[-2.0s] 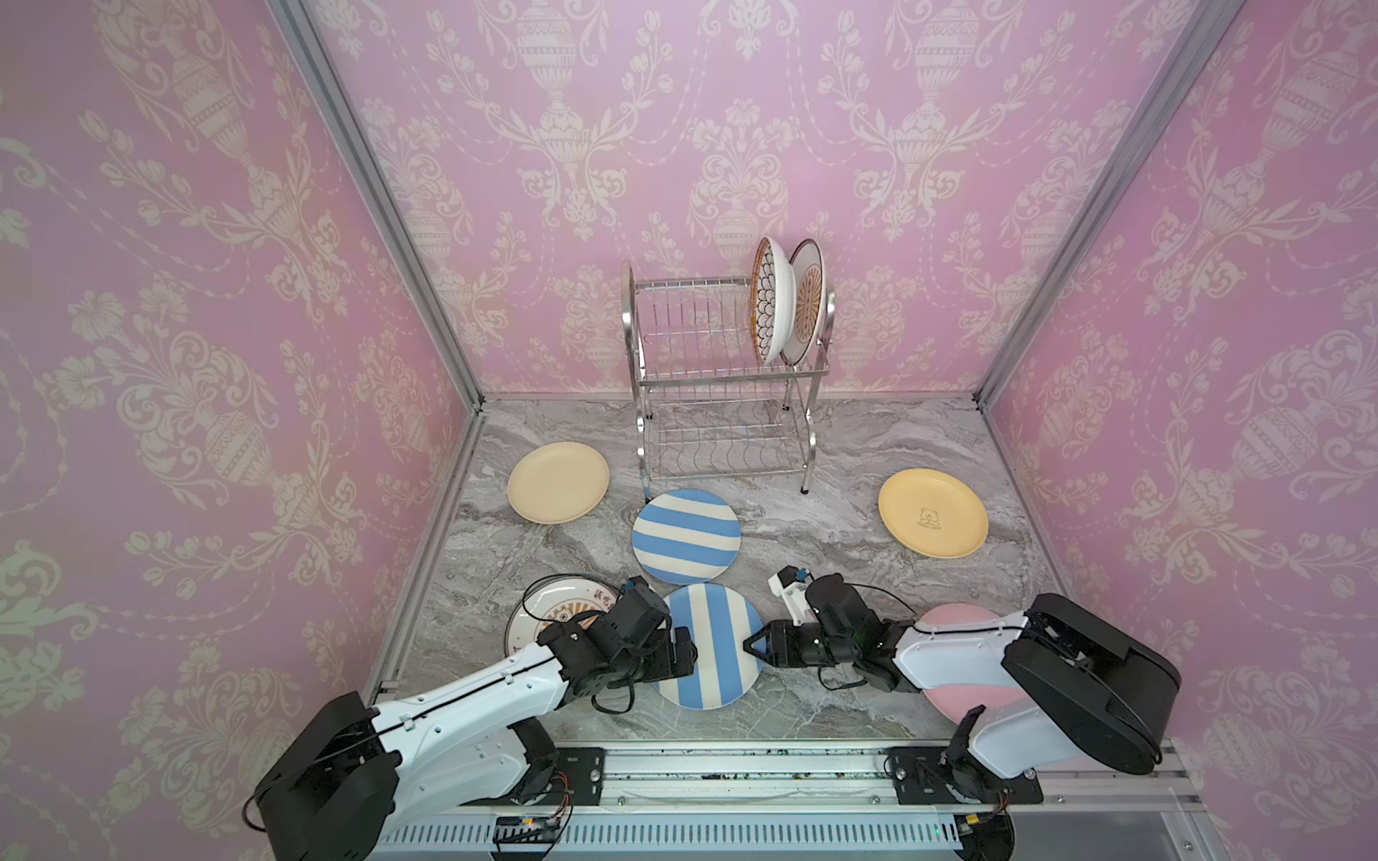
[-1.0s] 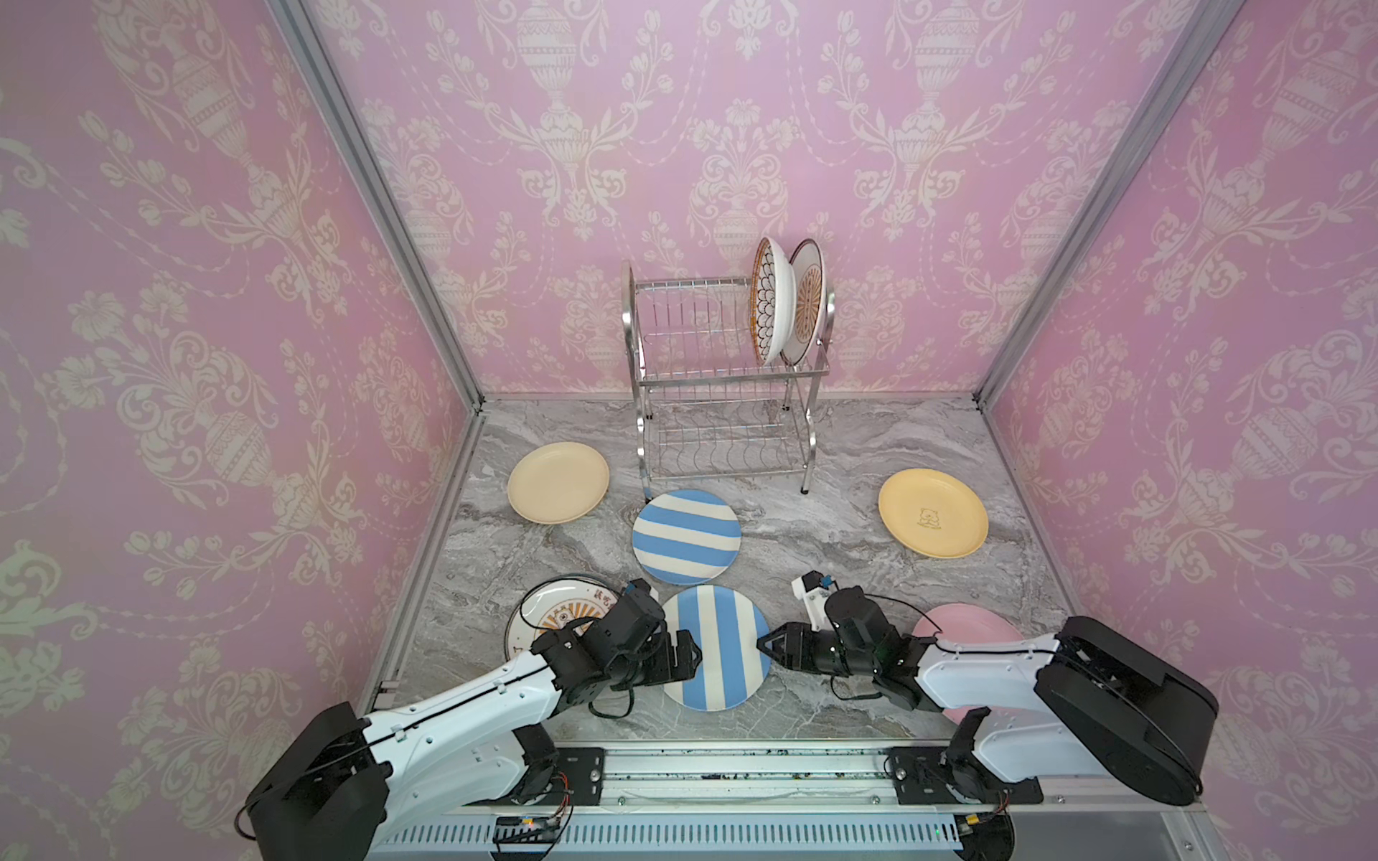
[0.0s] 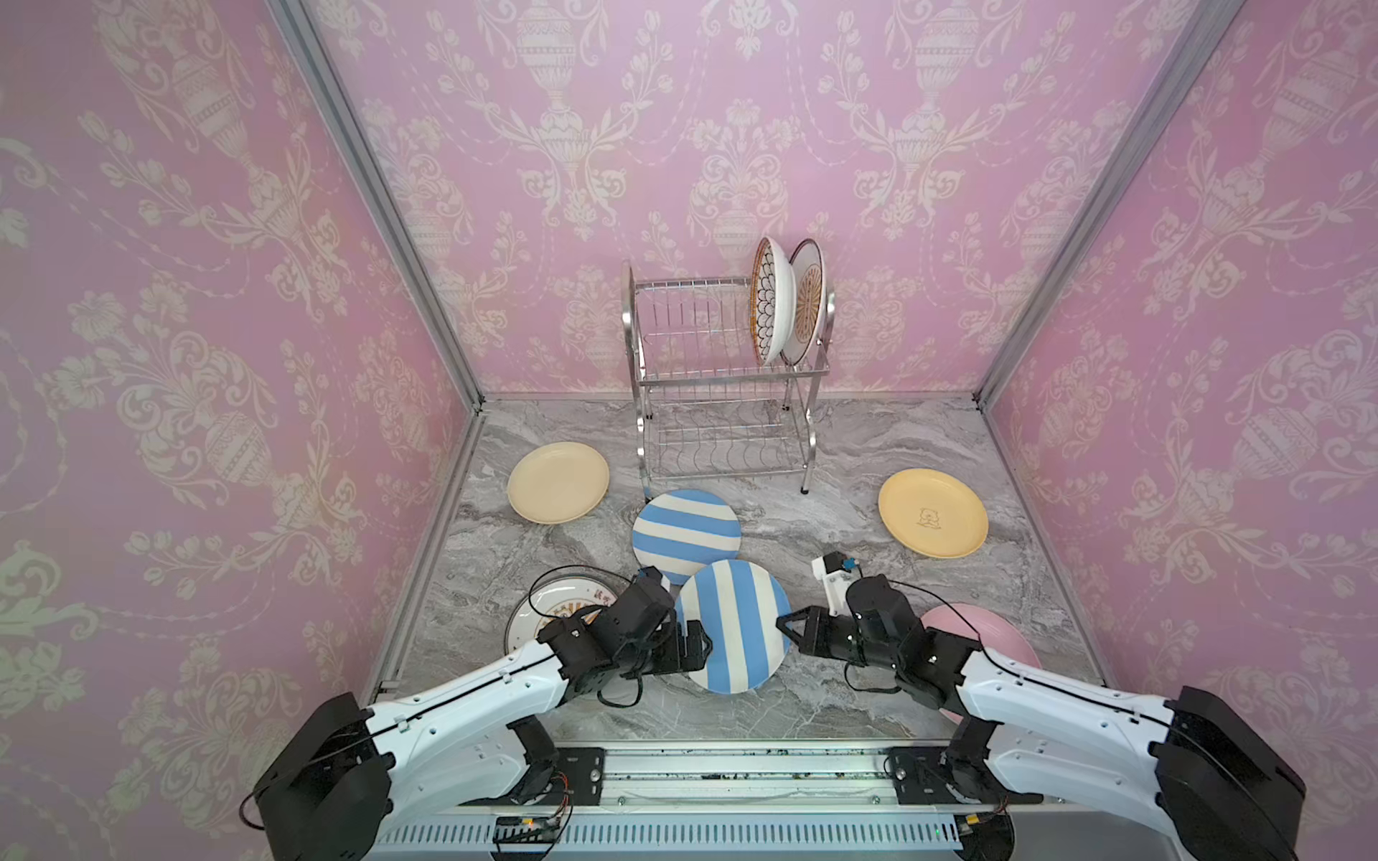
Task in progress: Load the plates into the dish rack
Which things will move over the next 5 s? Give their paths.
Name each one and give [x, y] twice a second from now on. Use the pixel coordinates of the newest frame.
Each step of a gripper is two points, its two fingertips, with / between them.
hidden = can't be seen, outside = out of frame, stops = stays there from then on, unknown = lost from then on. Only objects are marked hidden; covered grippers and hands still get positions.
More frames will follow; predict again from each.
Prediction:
blue and white striped plate: [732, 626] [771, 547] [762, 407] [746, 284] [722, 274] [740, 278] [746, 285] [749, 294] [754, 301] stops
robot's left gripper: [659, 653]/[710, 647] [644, 558]/[696, 553] [621, 485]/[674, 484] [587, 468]/[639, 462] [569, 454]/[615, 444] [574, 457]/[619, 448] stops
robot's right gripper: [777, 623]/[779, 623] [820, 540]/[821, 539] [807, 408]/[809, 407] [777, 276]/[780, 275] [731, 283]/[733, 282] [762, 281]/[764, 280] [765, 287]/[767, 287] [762, 301]/[764, 301] [757, 305]/[767, 304] [747, 303]/[766, 300] [745, 285]/[785, 276]

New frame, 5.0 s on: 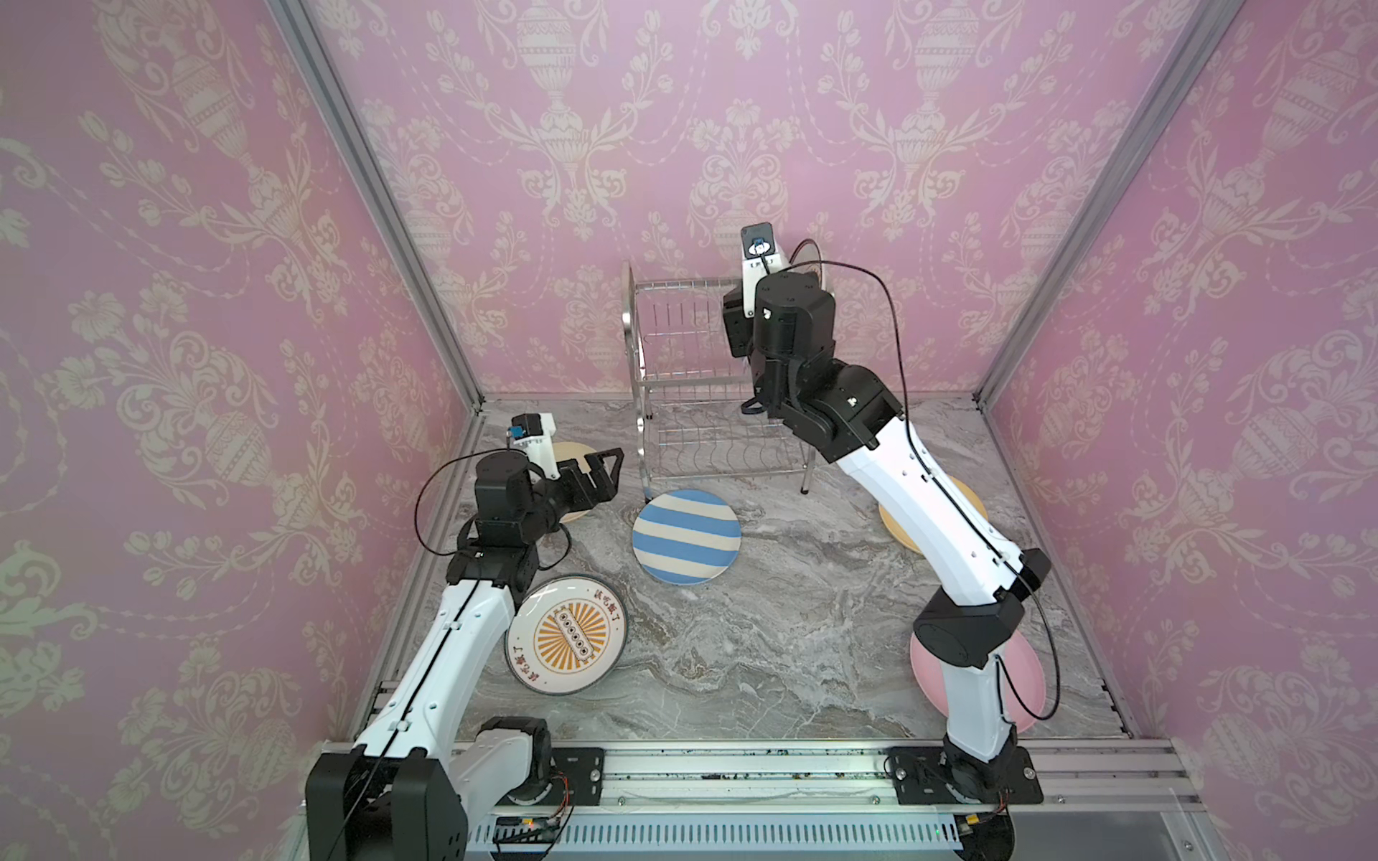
blue and white striped plate: [687, 536] [687, 536] [687, 536] [687, 536] [687, 536] [687, 536] [687, 536] [693, 538] [698, 541] [698, 545] [715, 547]
robot's left gripper: [576, 463]/[620, 453] [574, 466]/[620, 455] [595, 505]/[640, 496] [608, 526]/[652, 516] [618, 531]/[662, 523] [621, 538]/[664, 530] [626, 535]/[669, 527] [634, 535]/[676, 529] [640, 537]/[682, 532] stops
robot's right gripper: [745, 285]/[785, 276] [852, 417]/[899, 410] [808, 567]/[841, 567] [763, 566]/[789, 571] [745, 556]/[765, 563] [729, 549]/[749, 556] [723, 543]/[742, 550] [719, 535]/[733, 543] [726, 544]/[736, 550] [737, 554]/[741, 556] [744, 549]/[745, 550]

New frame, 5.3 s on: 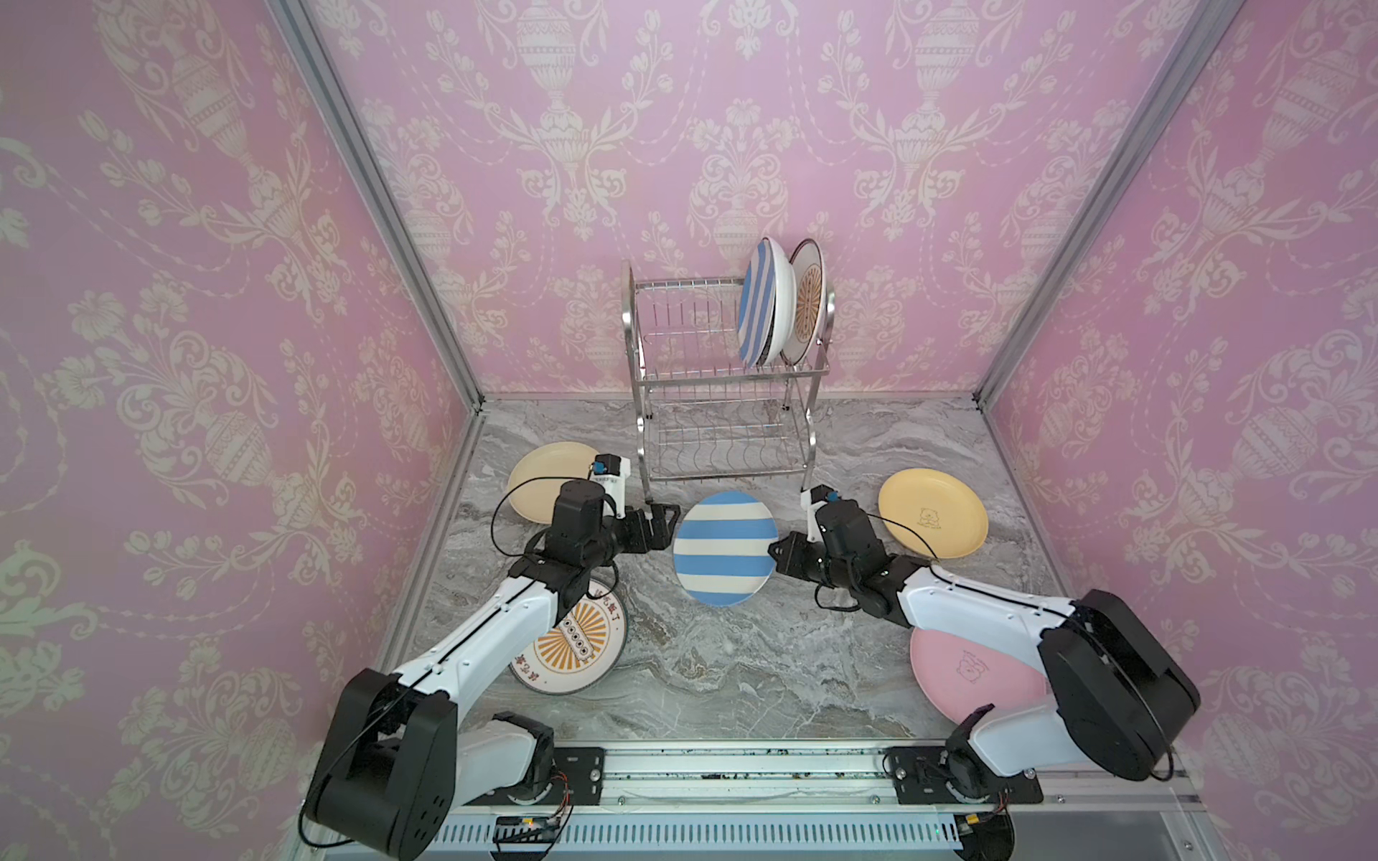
blue and white striped plate: [726, 549] [762, 523] [751, 394] [740, 316] [739, 289] [738, 270] [734, 283] [730, 297] stops
robot's left gripper: [633, 512]/[679, 511] [616, 506]/[666, 508] [604, 490]/[655, 492] stops
robot's right gripper: [769, 549]/[771, 549] [809, 517]/[811, 516] [804, 393]/[806, 392] [759, 272]/[761, 271] [747, 272]/[749, 271] [761, 273]/[763, 273] [754, 286]/[756, 286] [749, 297]/[751, 296] [741, 301]/[753, 300] [724, 299]/[749, 294] [749, 265]/[793, 256]

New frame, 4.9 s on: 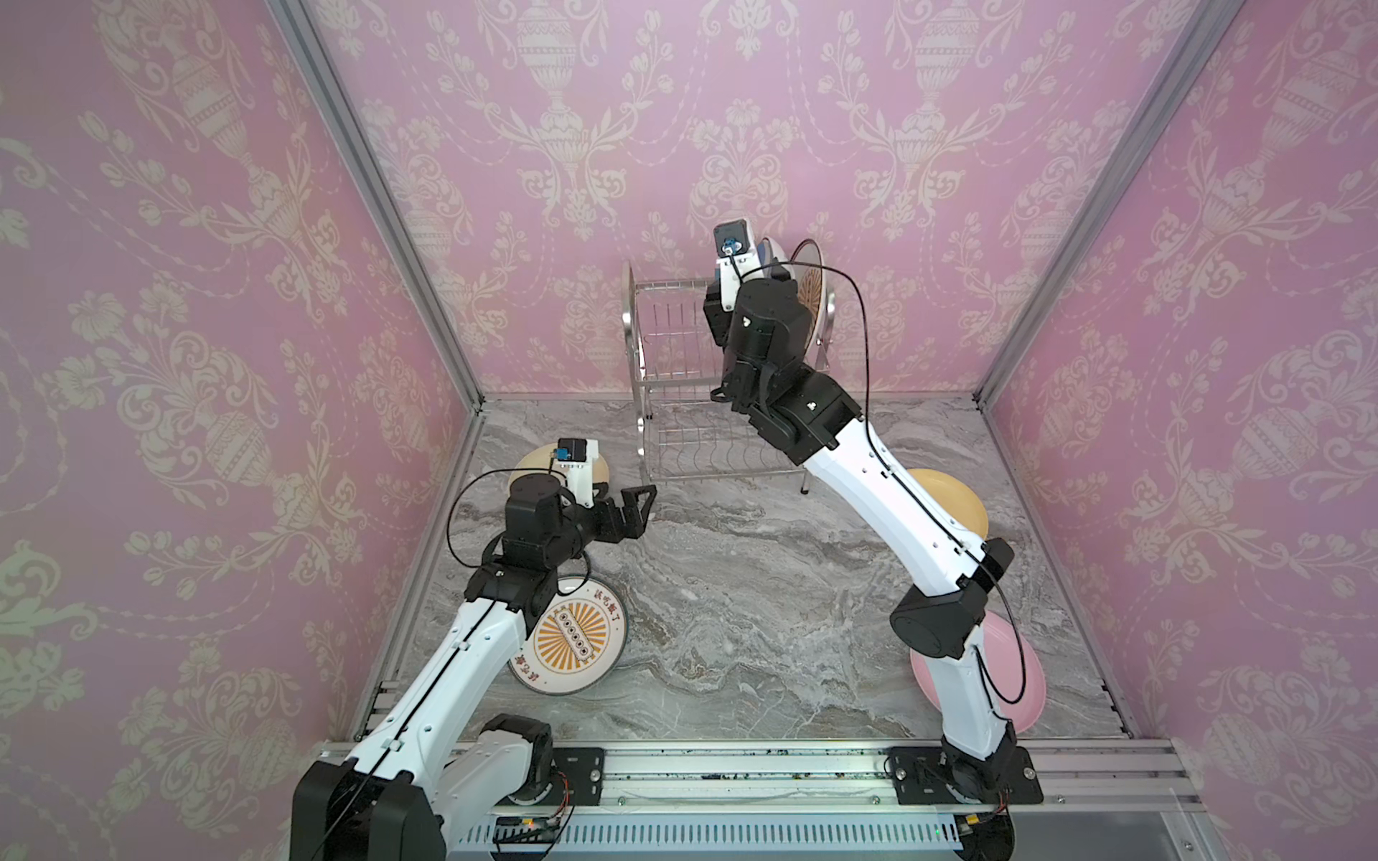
yellow plate: [932, 512] [932, 512] [932, 512] [932, 512] [932, 512] [932, 512] [932, 512] [933, 513] [935, 510] [927, 490] [918, 469]
robot's left gripper: [607, 487]/[654, 490] [617, 485]/[663, 488] [676, 506]/[719, 515] [696, 507]/[736, 519] [694, 503]/[734, 517] [665, 497]/[707, 506] [639, 487]/[682, 494] [624, 462]/[671, 470] [598, 444]/[646, 451] [605, 426]/[645, 437] [623, 396]/[656, 413]
robot's right gripper: [737, 269]/[776, 262] [870, 342]/[918, 336] [981, 501]/[1029, 524] [987, 518]/[1016, 548] [981, 529]/[1003, 555] [971, 534]/[986, 554] [970, 538]/[979, 549] [973, 542]/[976, 547] [979, 546]/[980, 547] [1003, 492]/[1005, 493] [977, 471]/[979, 471]

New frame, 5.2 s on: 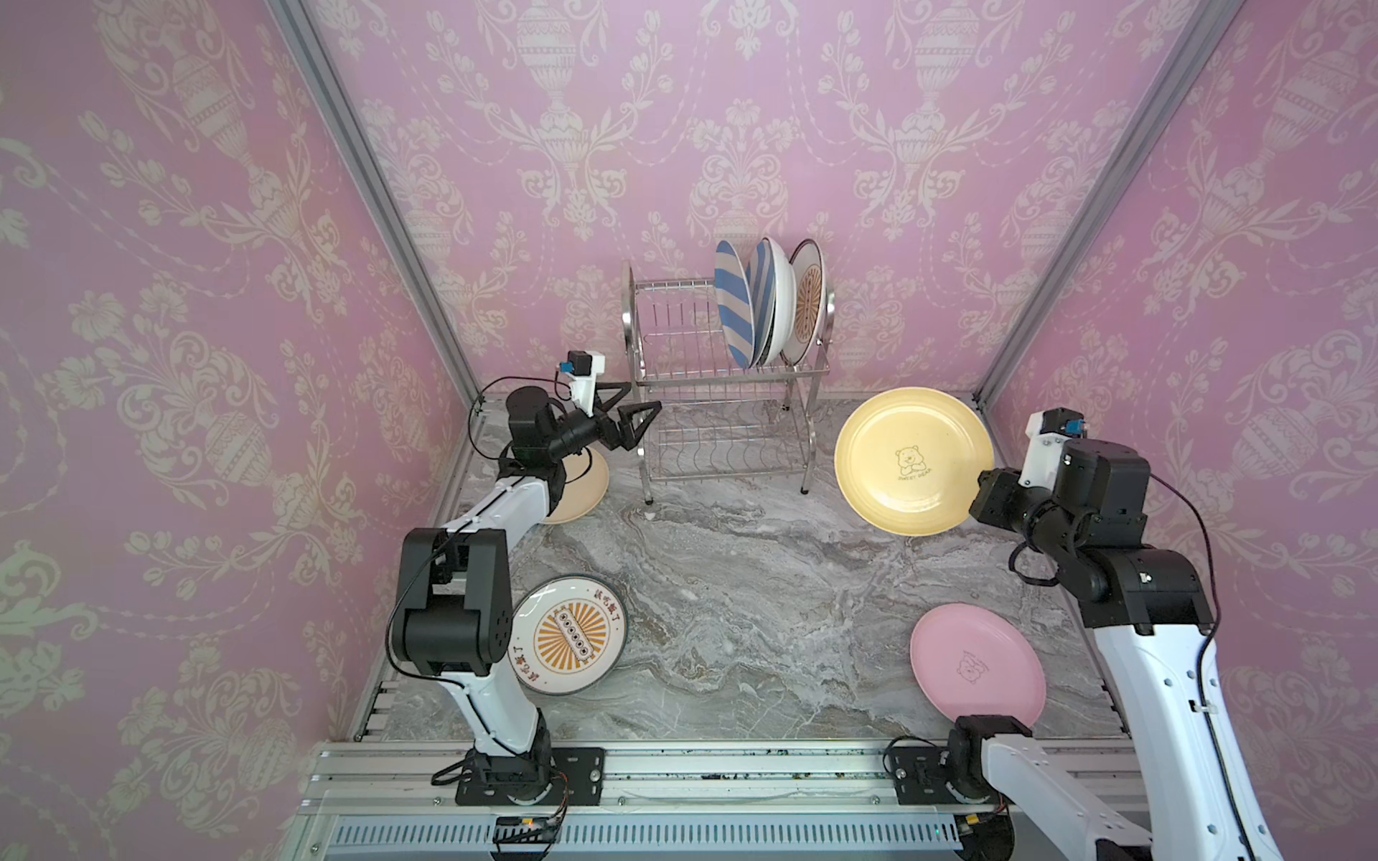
blue and white striped plate: [734, 306] [739, 306] [743, 306] [741, 306] [750, 310] [762, 321] hidden [762, 321] stops
yellow plate: [915, 461] [913, 466] [911, 471] [911, 473] [902, 451] [878, 394] [773, 323] [745, 297] [742, 295] [730, 304] [733, 305]
metal wire dish rack: [728, 379] [732, 380] [736, 381] [736, 381] [741, 388] [747, 407] stops
robot's left gripper: [629, 386]/[659, 404] [639, 386]/[668, 405] [619, 386]/[655, 402] [643, 391]/[674, 410] [661, 398]/[691, 419] [682, 419]/[711, 445] [651, 437]/[687, 456] [643, 452]/[680, 468] stops
robot's right gripper: [982, 475]/[985, 476] [982, 478]/[985, 478] [979, 484]/[981, 485] [980, 485]/[982, 485] [988, 466]/[991, 466] [955, 390]/[958, 389] [849, 305]/[851, 304] [801, 280]/[804, 279] [797, 274]/[800, 274] [768, 285]/[770, 284] [776, 279]/[778, 279]

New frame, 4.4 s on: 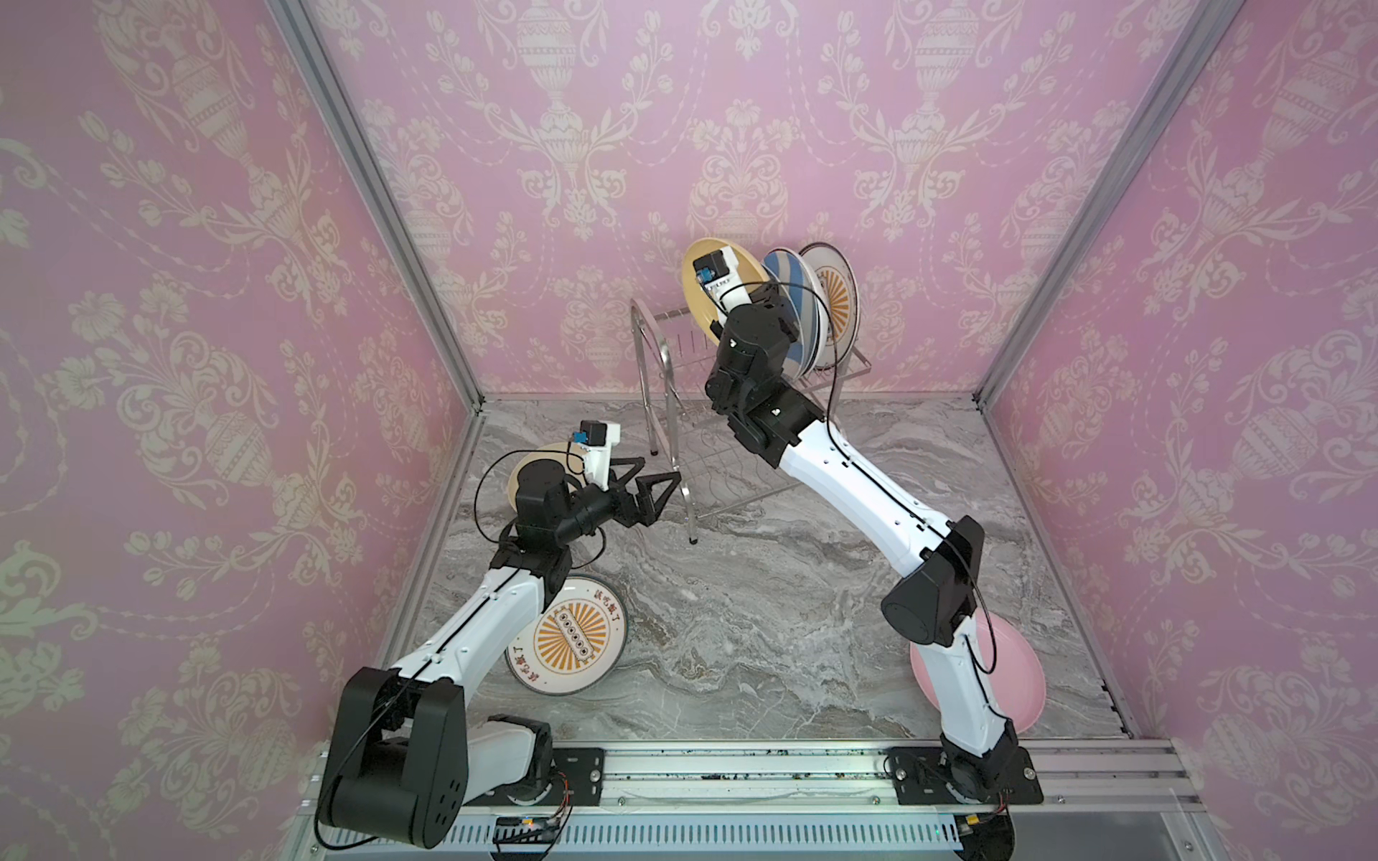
robot's left gripper: [643, 461]/[679, 476] [643, 459]/[678, 475] [643, 462]/[678, 477] [643, 461]/[679, 477] [643, 460]/[678, 476] [643, 460]/[678, 476] [641, 463]/[677, 478] [633, 469]/[672, 480] [663, 495]/[703, 509] [693, 545]/[732, 559] [690, 553]/[729, 566]
robot's right gripper: [772, 283]/[774, 283] [777, 280]/[779, 279] [777, 285]/[779, 284] [780, 288]/[781, 287] [776, 300]/[783, 296] [762, 306]/[786, 291] [747, 300]/[784, 279] [827, 342]/[881, 324] [953, 493]/[1014, 506] [910, 614]/[957, 640] [897, 622]/[941, 652]

